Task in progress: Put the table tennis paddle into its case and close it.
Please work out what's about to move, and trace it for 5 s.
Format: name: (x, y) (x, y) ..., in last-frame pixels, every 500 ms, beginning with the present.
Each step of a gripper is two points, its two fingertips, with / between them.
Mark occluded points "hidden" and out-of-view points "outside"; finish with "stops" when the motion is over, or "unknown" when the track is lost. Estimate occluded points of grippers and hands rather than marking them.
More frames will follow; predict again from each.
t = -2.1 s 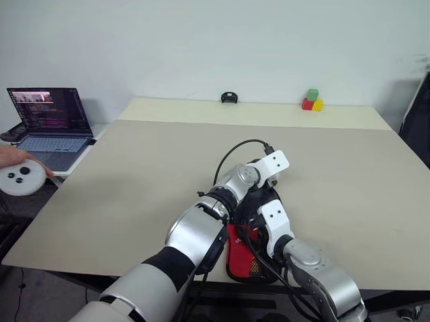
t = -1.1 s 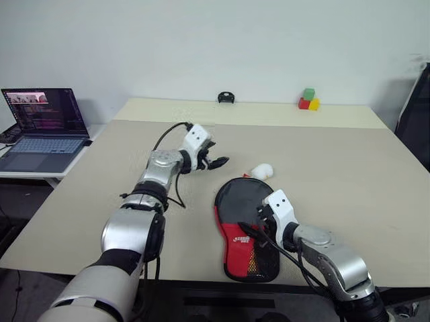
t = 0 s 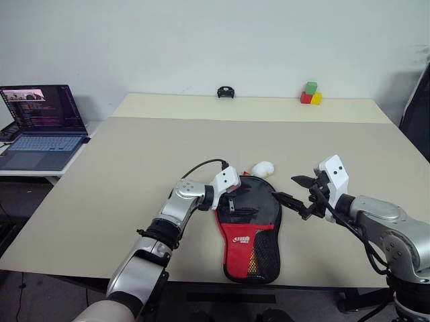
white plush zipper charm: (263, 170) (263, 170) (264, 170) (262, 171) (260, 171) (260, 171) (257, 171) (254, 172) (253, 172) (255, 171) (258, 171)
left gripper: (258, 211)/(251, 188) (259, 214)/(253, 190) (259, 214)/(253, 191) (259, 214)/(252, 191) (259, 214)/(252, 191) (259, 214)/(252, 191) (258, 214)/(252, 191) (258, 214)/(252, 191) (258, 214)/(252, 191) (258, 214)/(252, 192) (257, 212)/(253, 198)
right gripper: (271, 193)/(291, 178) (271, 171)/(291, 161) (256, 157)/(275, 153) (245, 166)/(262, 162) (247, 172)/(258, 167) (249, 172)/(256, 168) (245, 174)/(250, 170) (240, 174)/(245, 171) (240, 174)/(245, 172) (243, 174)/(248, 172) (248, 174)/(251, 172)

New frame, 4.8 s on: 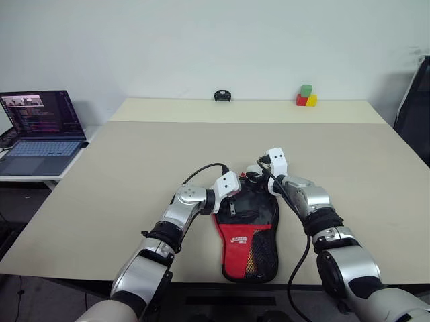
red and black paddle case: (248, 227) (247, 229) (247, 229) (249, 229) (253, 232) (258, 237) (258, 239) stops
white plush zipper charm: (257, 171) (261, 170) (271, 172) (302, 185) (319, 217) (321, 253) (307, 289) (297, 311) (283, 319) (239, 290) (271, 313)
left gripper: (258, 215)/(253, 194) (255, 208)/(254, 204) (255, 209)/(255, 205) (256, 209)/(255, 205) (259, 212)/(258, 209) (263, 218)/(262, 215) (263, 220)/(262, 217) (264, 220)/(264, 217) stops
right gripper: (245, 174)/(249, 172) (251, 172)/(255, 170) (260, 174)/(263, 172) (291, 188)/(294, 186) (306, 223)/(309, 219) (306, 262)/(310, 258) (290, 299)/(295, 295) (281, 319)/(286, 317) (268, 321)/(273, 321) (255, 321)/(263, 303) (269, 270)/(279, 243)

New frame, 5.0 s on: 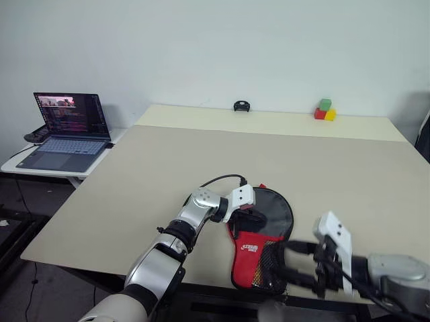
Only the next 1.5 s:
white plush zipper charm: (271, 313) (291, 311) (278, 307) (276, 305)
left gripper: (267, 221)/(266, 217) (266, 219)/(265, 215) (235, 200)/(234, 197) (208, 184)/(206, 182)
right gripper: (269, 270)/(279, 243) (292, 208)/(306, 192) (309, 191)/(324, 178) (330, 173)/(347, 162)

